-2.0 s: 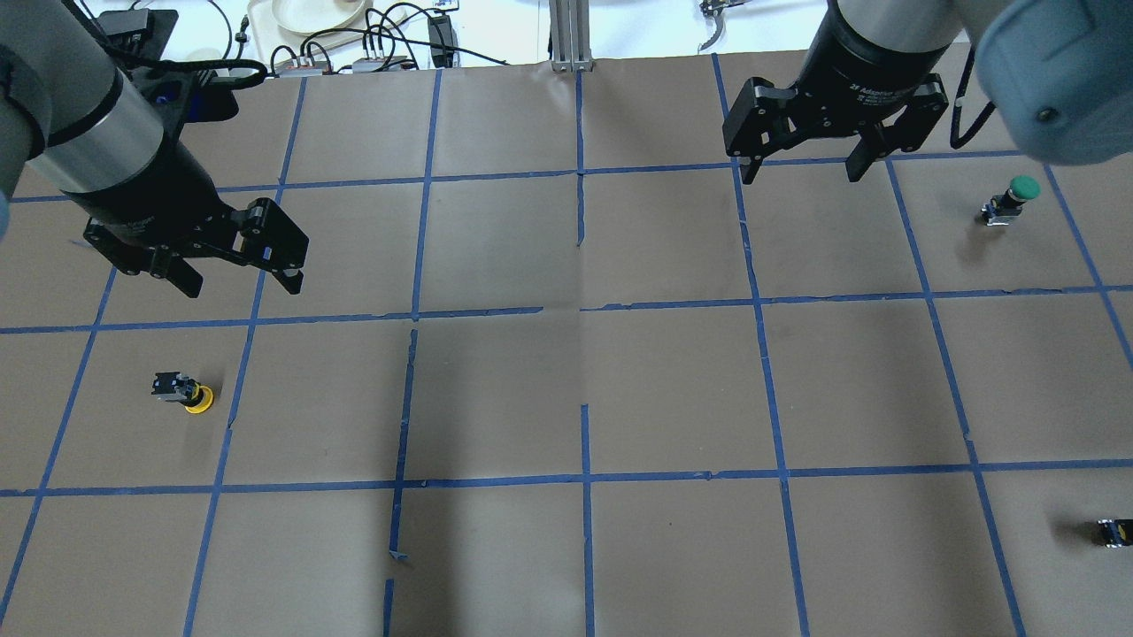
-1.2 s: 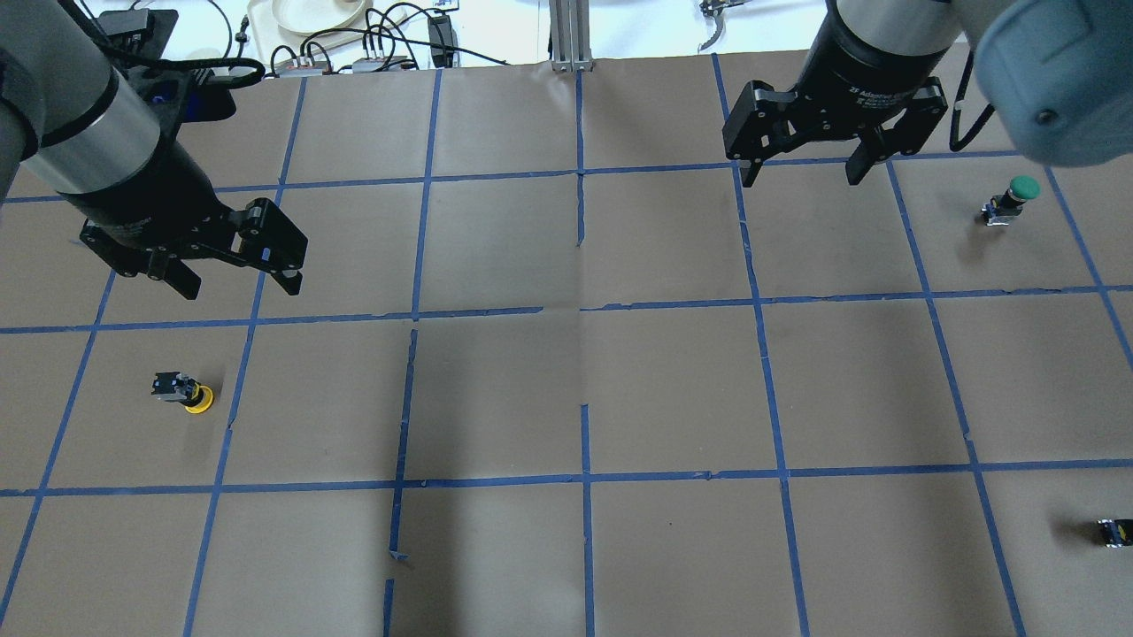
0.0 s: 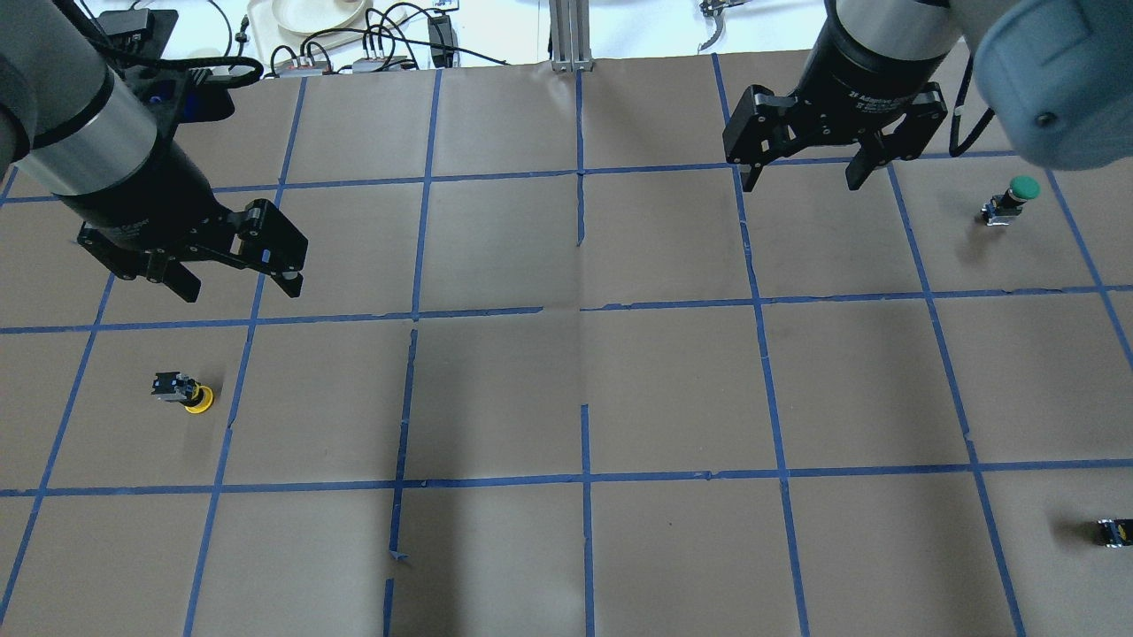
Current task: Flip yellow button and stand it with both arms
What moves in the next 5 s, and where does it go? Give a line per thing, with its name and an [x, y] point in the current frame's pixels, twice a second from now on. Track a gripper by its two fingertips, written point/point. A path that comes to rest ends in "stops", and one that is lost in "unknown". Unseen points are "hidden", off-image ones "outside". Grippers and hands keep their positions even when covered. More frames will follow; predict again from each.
yellow push button: [182, 391] [182, 391] [182, 391] [182, 391] [182, 391] [182, 391] [182, 391] [182, 394] [182, 395] [184, 388] [222, 350]
robot's left gripper: [201, 293]/[294, 289] [198, 292]/[291, 288] [163, 282]/[253, 271] [72, 293]/[151, 273] [84, 329]/[154, 308] [136, 381]/[201, 355] [153, 394]/[210, 372] [154, 397]/[191, 385] [148, 401]/[185, 391] [156, 398]/[186, 389] [187, 358]/[216, 348]

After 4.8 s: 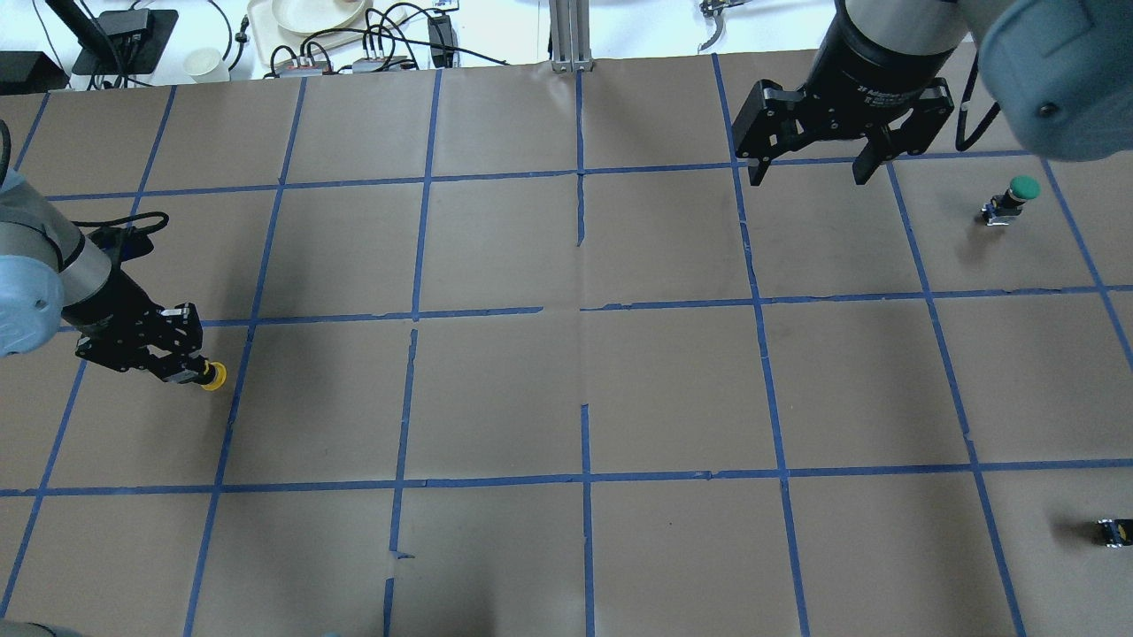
yellow push button: [195, 370] [275, 311] [382, 246] [487, 183] [562, 149] [593, 154] [610, 154] [623, 149] [634, 149] stops
robot's left gripper: [170, 375]/[199, 366] [244, 324]/[268, 307] [364, 262]/[377, 231] [484, 203]/[490, 161] [552, 172]/[553, 123] [581, 188]/[579, 139] [600, 186]/[596, 135] [611, 181]/[606, 131] [623, 180]/[618, 129] stops
robot's right gripper: [757, 175]/[854, 174] [754, 172]/[848, 178] [779, 187]/[862, 226] [770, 188]/[830, 264] [736, 164]/[776, 245] [720, 65]/[731, 164] [713, 64]/[712, 162] [682, 75]/[680, 167] [651, 82]/[648, 175] [643, 94]/[642, 172] [633, 123]/[633, 160]

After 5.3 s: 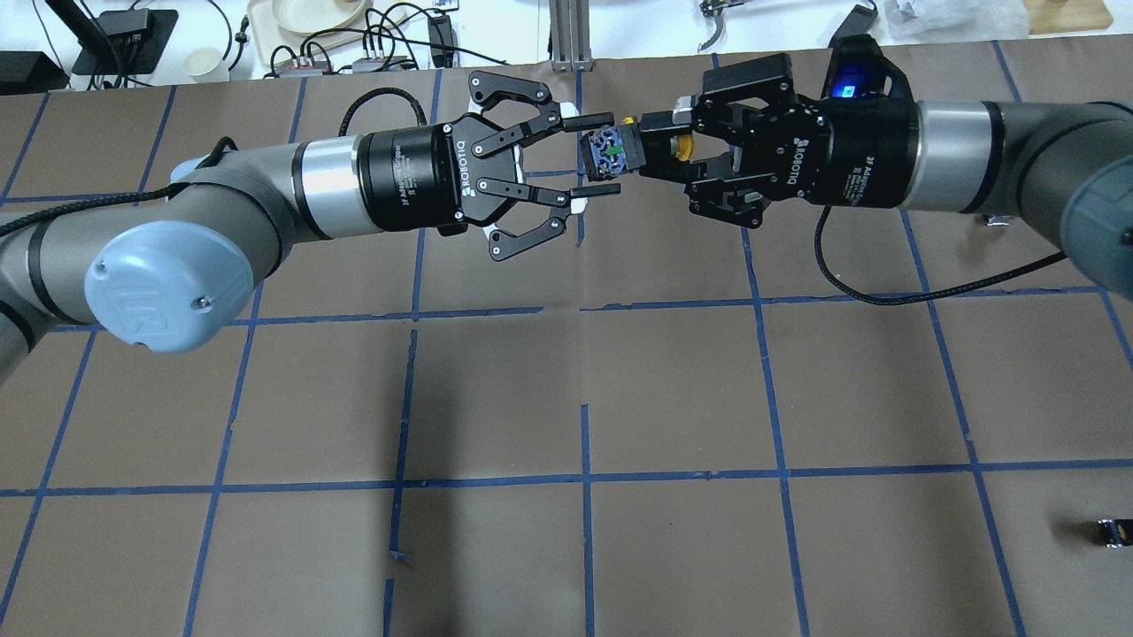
yellow push button: [637, 149] [652, 142] [746, 148] [839, 213] [920, 246] [997, 267] [1040, 323] [1061, 340] stops
robot's left gripper: [623, 182]/[617, 124] [602, 210]/[594, 95] [496, 243]/[518, 151] [331, 271]/[396, 223] [186, 278]/[282, 264] [194, 286]/[289, 273] [213, 274]/[305, 264] [195, 261]/[290, 252] [181, 259]/[278, 252] [181, 253]/[277, 246] [173, 249]/[268, 239]
robot's right gripper: [634, 122]/[634, 158] [640, 114]/[640, 151] [740, 122]/[745, 152] [834, 197]/[853, 207] [913, 232]/[935, 229] [999, 267]/[1018, 255] [1035, 326]/[1050, 310] [1059, 343]/[1073, 325] [1052, 356]/[1077, 325] [1082, 319]/[1122, 272] [1071, 211]/[1117, 154]

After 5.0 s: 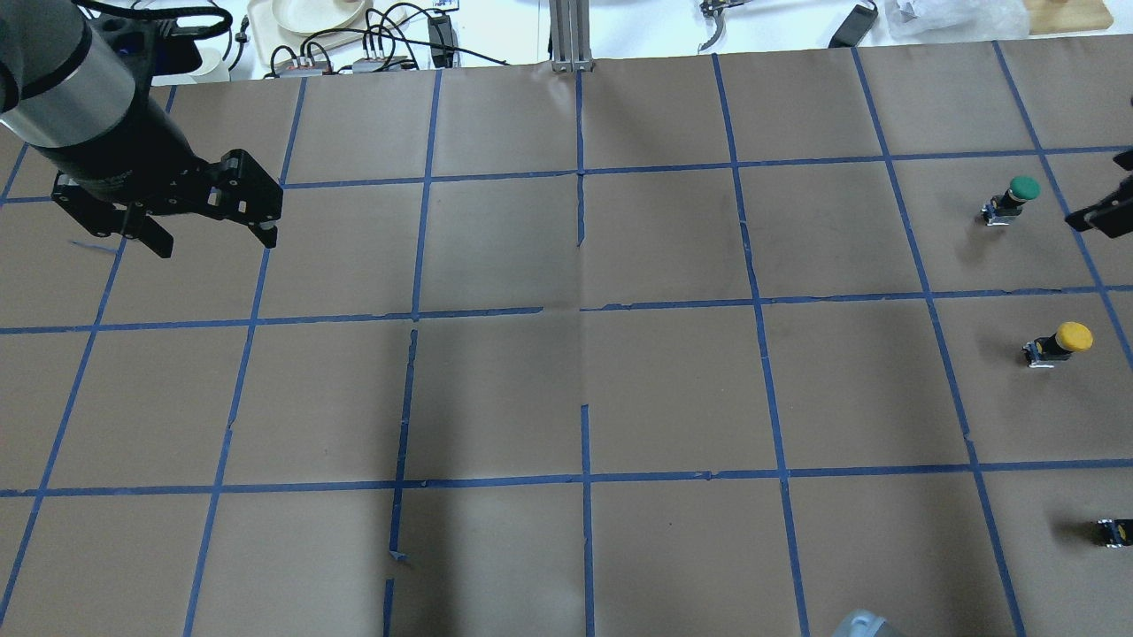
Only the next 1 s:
robot's right gripper: [1076, 217]/[1121, 161] [944, 151]/[1001, 97] [758, 181]/[835, 147]

